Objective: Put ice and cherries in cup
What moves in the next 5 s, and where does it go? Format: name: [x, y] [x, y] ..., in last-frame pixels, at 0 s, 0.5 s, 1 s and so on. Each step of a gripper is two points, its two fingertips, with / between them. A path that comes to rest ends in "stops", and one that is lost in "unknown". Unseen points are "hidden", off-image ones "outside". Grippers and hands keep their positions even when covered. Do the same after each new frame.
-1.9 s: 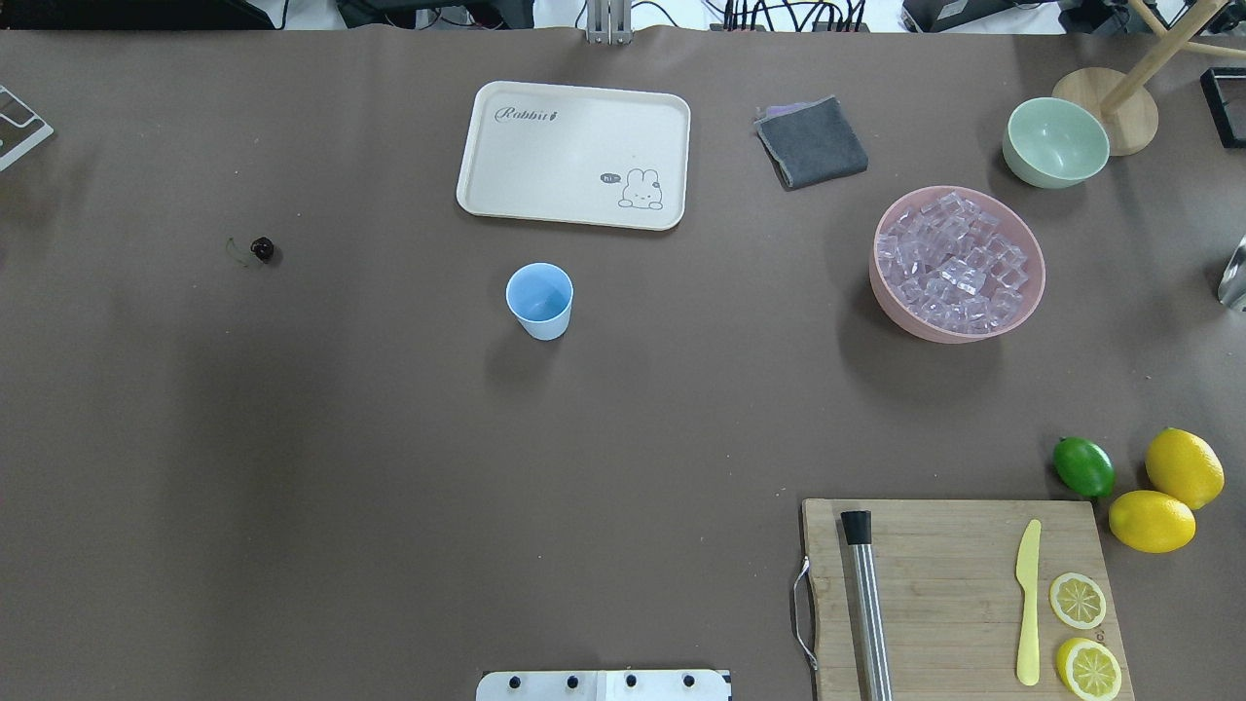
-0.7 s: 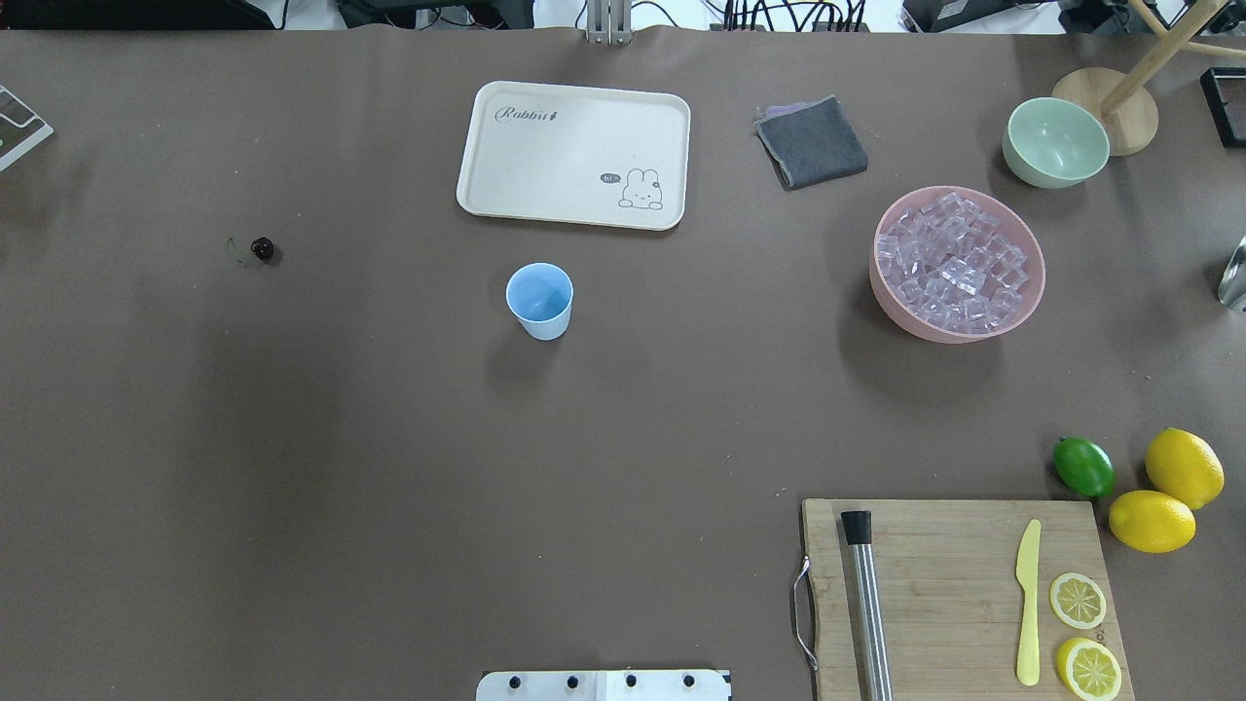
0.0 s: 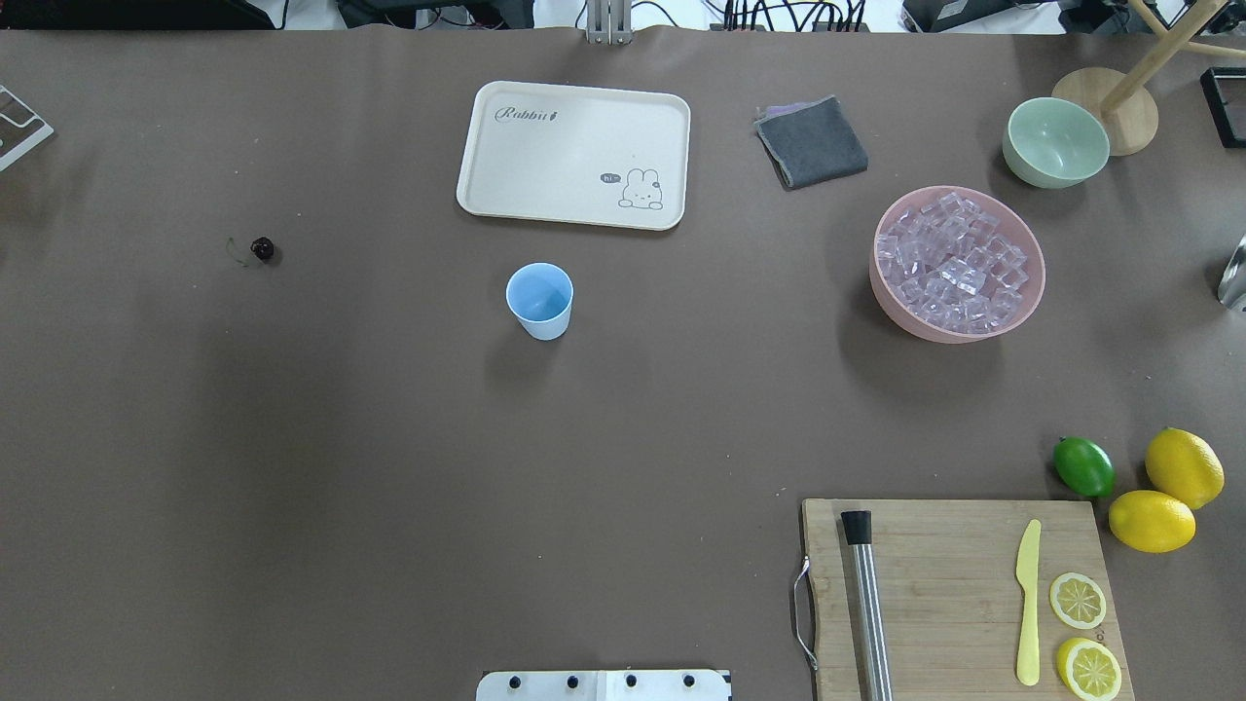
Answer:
clear ice cube: [962, 298] [962, 298] [962, 298] [962, 298] [962, 298] [962, 298] [962, 298] [962, 298] [962, 298] [960, 300] [978, 267]
robot's right gripper: outside [1220, 114]/outside [1035, 159]/[1118, 162] [946, 229]/[1025, 232] [942, 257]/[1009, 259] [938, 266]/[1007, 267] [937, 271]/[1001, 272] [935, 278]/[999, 278] [940, 283]/[994, 283] [938, 288]/[974, 288] [954, 261]/[990, 262]

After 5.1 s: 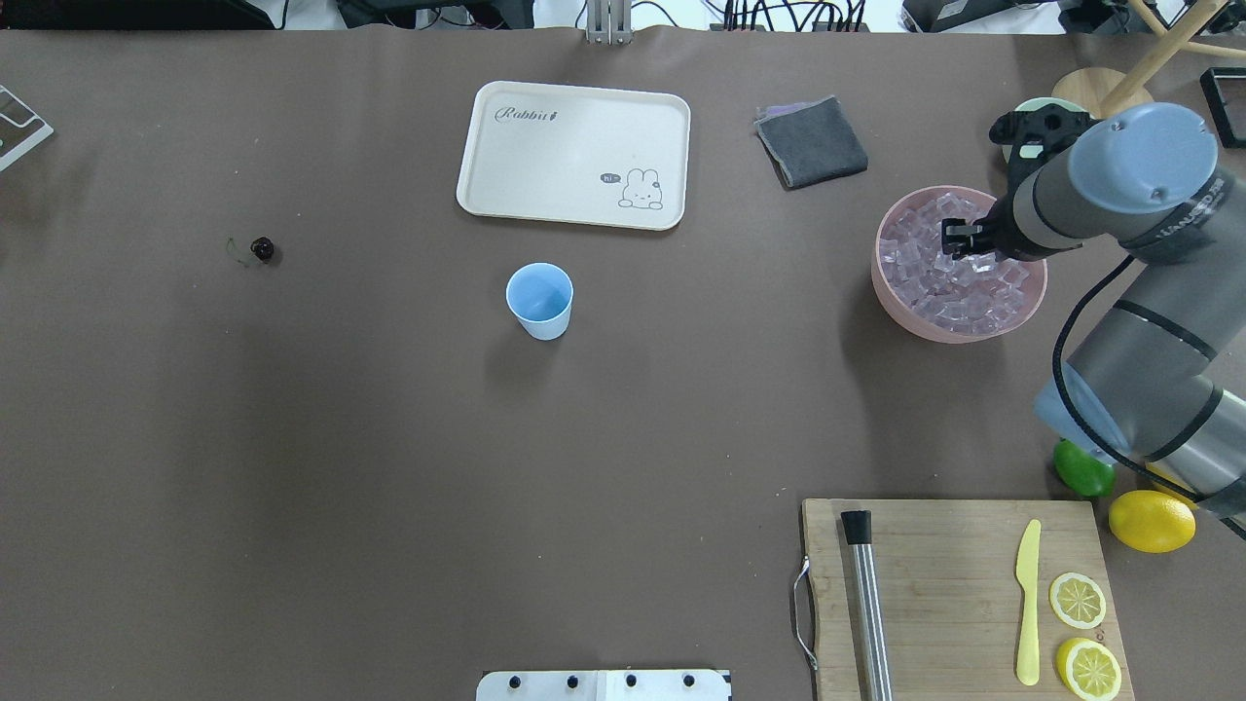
clear ice cube: [981, 261] [969, 195] [903, 144] hidden hidden hidden hidden hidden hidden [543, 306] [543, 306]
robot's right gripper: [957, 252]/[994, 252] [949, 182]/[987, 184] [869, 133]/[909, 135] [742, 148]/[782, 149] [616, 204]/[657, 201] [554, 253]/[592, 248] [521, 265]/[558, 259] [506, 265]/[542, 256] [517, 273]/[554, 263] [508, 281]/[583, 262] [669, 232]/[745, 216]

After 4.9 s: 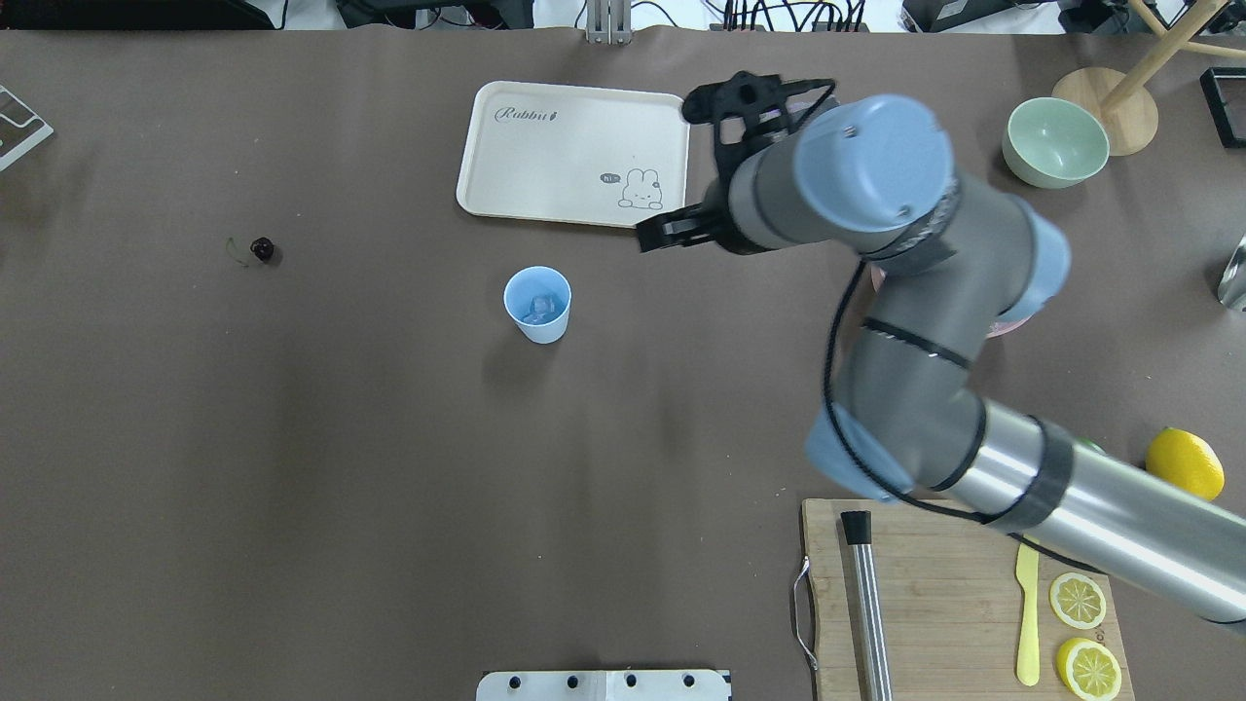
dark cherry: [263, 247] [263, 247] [263, 247] [263, 247] [263, 247] [263, 247] [267, 253] [272, 259] [267, 243] [279, 204] [379, 191]
robot's left gripper: outside [29, 51]/[102, 71] [143, 132]/[205, 157] [212, 200]/[269, 232] [215, 221]/[261, 255] [224, 218]/[268, 251] [238, 224]/[281, 257] [250, 240]/[282, 265] [258, 242]/[273, 253] [259, 191]/[270, 199] [351, 160]/[364, 167]
robot's right gripper: [646, 238]/[722, 221] [891, 195]/[969, 185] [1082, 228]/[1165, 214] [1127, 256]/[1211, 242] stops

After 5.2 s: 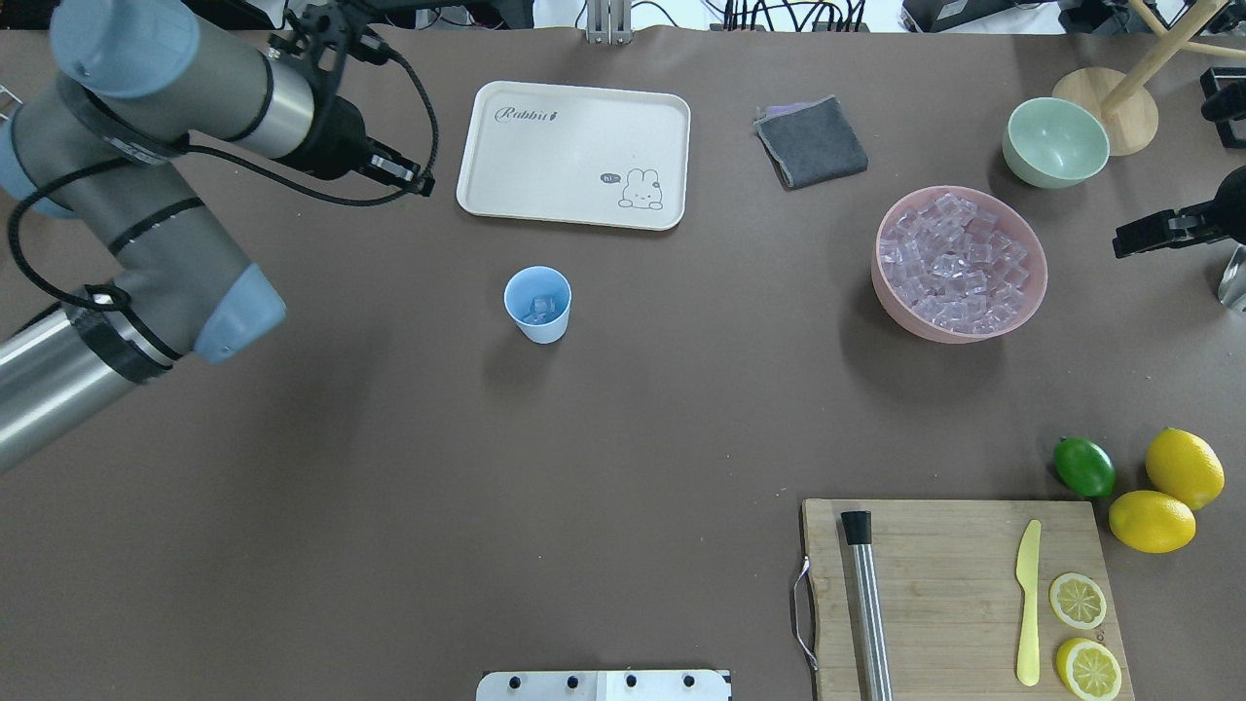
dark cherry: [424, 185] [520, 259] [536, 280] [544, 294] [552, 308] stops
robot's left gripper: [420, 183]/[429, 188] [519, 248]/[528, 253] [542, 275]/[552, 281] [516, 260]/[567, 287] [421, 188]/[479, 215] [192, 74]/[256, 102] outside outside outside outside outside
robot's right gripper: [1121, 247]/[1205, 233] [1116, 244]/[1201, 230] [1117, 243]/[1202, 229] [1118, 243]/[1202, 229] [1122, 237]/[1207, 224] [1162, 213]/outside [1217, 175]/outside outside outside outside outside

